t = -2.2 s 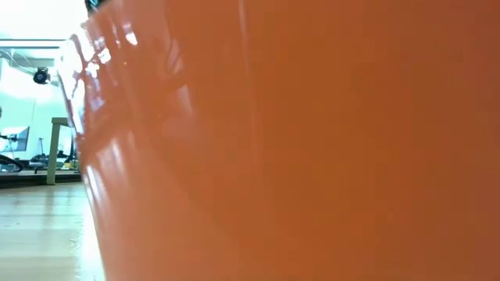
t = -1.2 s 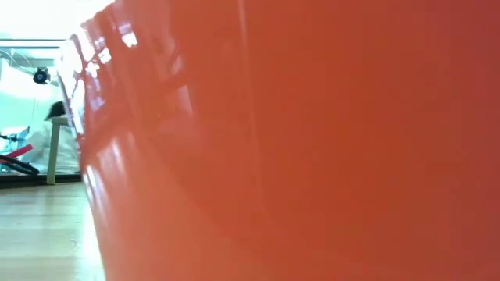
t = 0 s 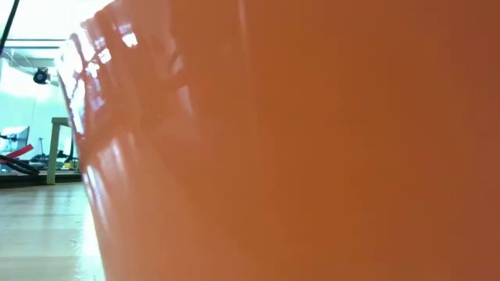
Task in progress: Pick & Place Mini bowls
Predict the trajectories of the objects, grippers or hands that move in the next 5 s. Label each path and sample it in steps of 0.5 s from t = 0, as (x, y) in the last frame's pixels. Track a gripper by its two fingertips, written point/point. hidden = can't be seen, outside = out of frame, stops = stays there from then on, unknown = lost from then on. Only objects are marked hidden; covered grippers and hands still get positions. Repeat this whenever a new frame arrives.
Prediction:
orange mini bowl: (336, 148) (336, 148) (336, 148) (334, 147) (323, 142) (312, 137) (223, 68) (180, 8) (176, 13) (167, 28) (126, 56)
left gripper: outside outside outside outside outside outside outside outside (137, 22)/(143, 18) (138, 29)/(143, 26) (100, 49)/(104, 47)

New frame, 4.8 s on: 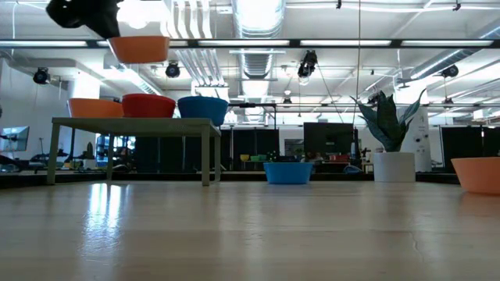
orange mini bowl: (139, 49) (105, 66) (98, 80) (101, 87) (101, 93) (97, 98) (97, 98) (97, 101) stops
left gripper: (112, 44)/(117, 43) (82, 55)/(85, 54) (77, 69)/(80, 68) (80, 76)/(83, 75) (81, 81)/(85, 80) (77, 81)/(86, 81) (81, 75)/(87, 75) (79, 79)/(82, 79) (78, 77)/(81, 77) (84, 55)/(87, 54) (89, 37)/(92, 35)

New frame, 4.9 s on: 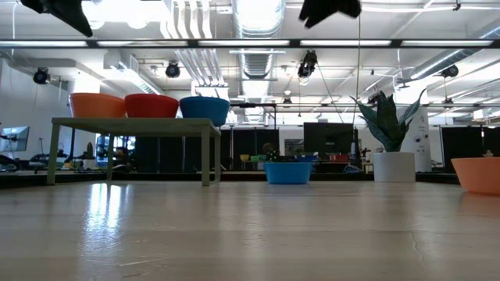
blue mini bowl: (288, 173) (288, 173) (288, 173) (288, 173) (288, 173) (288, 173) (286, 163) (281, 136) (277, 109) (253, 65) (230, 77)
right gripper: (300, 20)/(307, 28) (296, 73)/(304, 78) (293, 126)/(301, 128) (288, 168)/(296, 168) (280, 166)/(286, 167) (274, 164)/(279, 166) (269, 152)/(274, 154) (267, 126)/(271, 127) (265, 99)/(268, 99) (247, 55)/(250, 55) (226, 71)/(229, 71)

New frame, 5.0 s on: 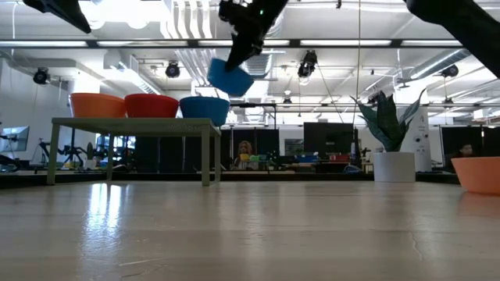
blue mini bowl: (230, 77) (212, 75) (231, 84) (261, 95) (261, 103) (247, 93) (233, 82) (223, 83) (213, 83) (208, 84) (207, 91)
right gripper: (226, 71)/(229, 71) (209, 69)/(212, 69) (226, 79)/(230, 79) (255, 91)/(258, 91) (254, 98)/(257, 98) (240, 87)/(244, 87) (227, 76)/(230, 76) (217, 77)/(221, 77) (208, 78)/(211, 78) (203, 76)/(206, 77) (201, 69)/(205, 72)

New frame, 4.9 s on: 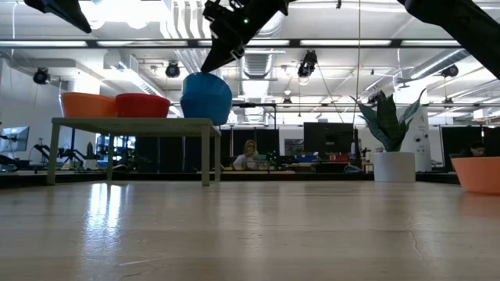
blue mini bowl: (207, 91) (207, 91) (206, 95) (206, 95) (206, 105) (206, 105) (206, 105) (206, 105) (206, 105) (202, 105) (202, 105)
right gripper: (201, 70)/(205, 73) (201, 65)/(205, 67) (201, 76)/(204, 77) (187, 69)/(191, 71) (186, 77)/(189, 80) (209, 59)/(213, 61) (228, 59)/(231, 61) (240, 85)/(243, 87) (233, 103)/(236, 105) (229, 95)/(233, 98) (273, 61)/(277, 62)

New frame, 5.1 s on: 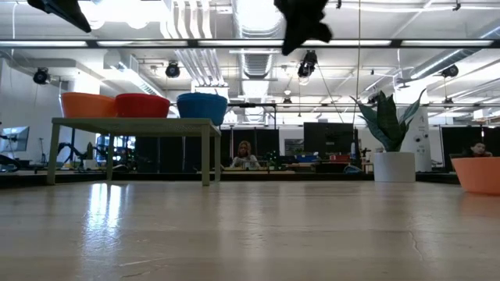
orange mini bowl: (487, 175) (487, 175) (487, 175) (487, 175) (486, 175) (468, 168) (386, 141) (280, 122) (219, 132) (204, 146) (202, 156)
right gripper: (282, 54)/(286, 55) (344, 62)/(348, 63) (398, 94)/(409, 95) (452, 156)/(469, 152) (461, 169)/(471, 166) (444, 163)/(449, 161) (370, 129)/(374, 128) (282, 111)/(286, 110) (234, 126)/(233, 123) (224, 142)/(220, 139) (225, 148)/(220, 143)

